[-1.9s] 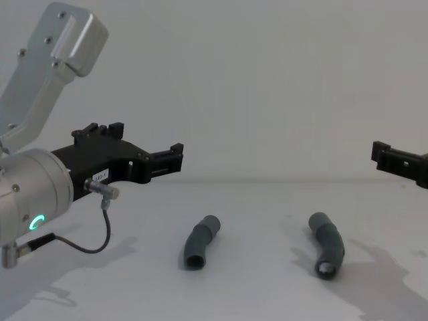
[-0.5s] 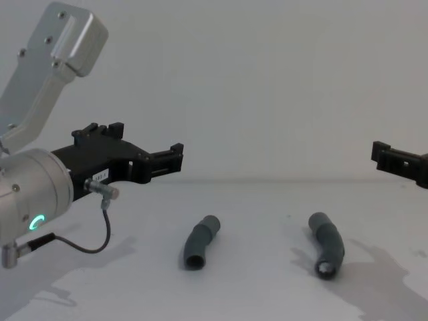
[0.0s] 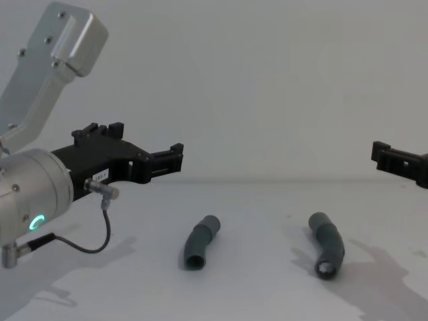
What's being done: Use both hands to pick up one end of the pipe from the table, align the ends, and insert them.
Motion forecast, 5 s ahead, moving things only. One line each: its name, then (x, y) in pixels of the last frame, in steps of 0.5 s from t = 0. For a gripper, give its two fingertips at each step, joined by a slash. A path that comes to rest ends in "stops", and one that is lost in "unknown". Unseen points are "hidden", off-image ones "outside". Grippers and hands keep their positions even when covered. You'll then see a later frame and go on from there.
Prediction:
left gripper: (118, 132)/(178, 157) (118, 132)/(179, 157) (123, 147)/(183, 169) (132, 174)/(193, 189) (157, 190)/(219, 207) (171, 203)/(231, 221) (169, 213)/(228, 228) (172, 220)/(231, 235) (179, 224)/(238, 239) (187, 227)/(241, 240) (194, 228)/(239, 239)

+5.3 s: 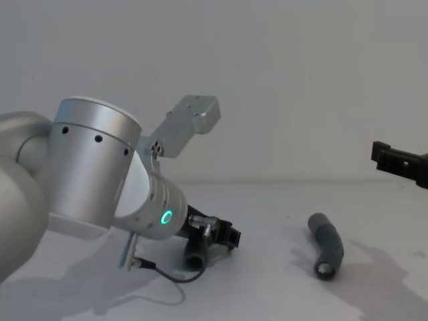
left gripper: (197, 229)/(237, 239) (201, 230)/(235, 238) (205, 231)/(231, 238) stops
right gripper: (376, 153)/(427, 143) (376, 153)/(427, 143) (366, 155)/(424, 147) (340, 166)/(392, 161) (331, 182)/(374, 177) (325, 197)/(361, 191) (320, 209)/(352, 202) (314, 220)/(344, 211) (305, 229)/(335, 220) (303, 234)/(334, 226) (310, 237)/(335, 229)

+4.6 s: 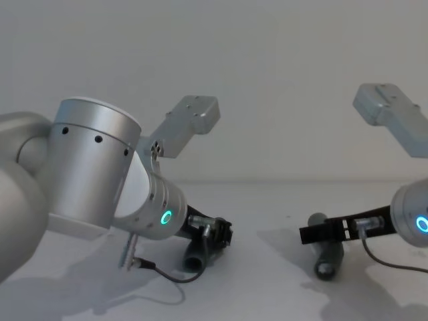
gray hose with white connector: (203, 243) (203, 243) (203, 243) (203, 243) (207, 239) (228, 219) (234, 182) (239, 160) (248, 162) (256, 171) (250, 181)
gray hose with gray socket: (329, 245) (332, 245) (334, 245) (336, 244) (339, 241) (342, 228) (378, 210) (404, 199) (412, 195) (412, 199) (411, 216)
left gripper: (207, 231)/(229, 237) (207, 231)/(229, 237) (207, 231)/(229, 237) (207, 231)/(229, 237) (211, 228)/(232, 233) (231, 209)/(251, 217) (237, 173)/(256, 182) (243, 151)/(260, 162) (253, 153)/(270, 165) (262, 162)/(277, 176) (258, 173)/(270, 188)
right gripper: (303, 235)/(334, 227) (311, 238)/(335, 230) (320, 240)/(337, 233) (325, 240)/(338, 234) (328, 237)/(340, 232) (331, 227)/(345, 220) (367, 211)/(385, 202) (397, 203)/(414, 192) (408, 205)/(421, 191) (410, 211)/(421, 194) (412, 229)/(422, 210)

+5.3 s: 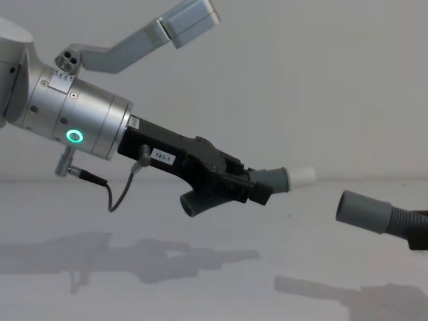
gray hose with white connector: (247, 187) (249, 189) (250, 192) (257, 197) (263, 200) (268, 201) (267, 205) (258, 214) (247, 222) (245, 222) (249, 213)
gray hose with gray socket: (411, 226) (413, 231) (416, 228) (416, 217) (416, 208) (415, 205) (411, 205) (409, 200) (407, 197) (407, 195) (411, 201)
left gripper: (256, 180)/(266, 196) (258, 182)/(267, 198) (260, 185)/(269, 201) (267, 190)/(276, 206) (273, 193)/(282, 210) (279, 194)/(287, 211) (278, 198)/(285, 215) (269, 207)/(275, 226) (260, 215)/(263, 233) (258, 215)/(261, 233) (261, 206)/(265, 225)
right gripper: (413, 240)/(422, 219) (416, 245)/(425, 224) (419, 242)/(427, 221) (419, 231)/(427, 210) (419, 223)/(426, 202) (418, 221)/(425, 199) (415, 220)/(421, 198) (412, 214)/(418, 193) (411, 211)/(416, 189) (411, 209)/(416, 188) (415, 215)/(420, 193)

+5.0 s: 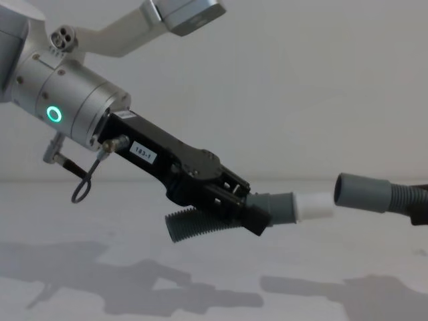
gray hose with white connector: (249, 213) (251, 214) (253, 210) (260, 204) (267, 204) (268, 203) (269, 203) (269, 204) (267, 203) stops
gray hose with gray socket: (411, 201) (419, 201) (422, 204) (422, 206) (421, 204) (421, 203) (421, 201) (421, 202) (422, 205) (424, 205) (426, 203)
left gripper: (261, 206)/(265, 225) (263, 208)/(266, 227) (265, 204)/(269, 223) (271, 198)/(277, 216) (278, 198)/(283, 216) (279, 198)/(284, 215) (280, 198)/(284, 215) (279, 199)/(283, 216) (277, 198)/(281, 215) stops
right gripper: (415, 215)/(420, 193) (423, 215)/(427, 194) (427, 219)/(427, 198) (427, 221)/(427, 200) (426, 219)/(427, 198) (425, 218)/(427, 196) (425, 216)/(427, 195) (425, 217)/(427, 196) stops

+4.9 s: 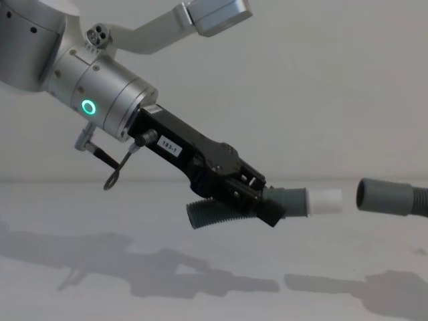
gray hose with white connector: (264, 204) (265, 203) (270, 203) (272, 200) (276, 200) (279, 201) (281, 197) (281, 195) (281, 197) (280, 202) (284, 203)
gray hose with gray socket: (426, 202) (427, 209) (427, 206) (427, 209) (426, 208) (425, 203) (426, 212) (427, 216) (424, 216) (422, 212) (419, 206)
left gripper: (275, 199)/(280, 217) (276, 198)/(280, 215) (280, 197)/(284, 215) (282, 195)/(288, 213) (286, 195)/(291, 212) (289, 197)/(295, 213) (290, 192)/(296, 209) (291, 190)/(296, 207) (291, 192)/(297, 210) (291, 197)/(296, 215) (294, 199)/(300, 217)
right gripper: (427, 217)/(427, 196) (427, 223)/(427, 203) (427, 221)/(427, 200) (427, 224)/(427, 203) (427, 223)/(427, 202) (427, 217)/(427, 197) (427, 228)/(427, 207) (427, 232)/(427, 211) (427, 231)/(427, 211) (427, 226)/(427, 206) (427, 220)/(427, 199)

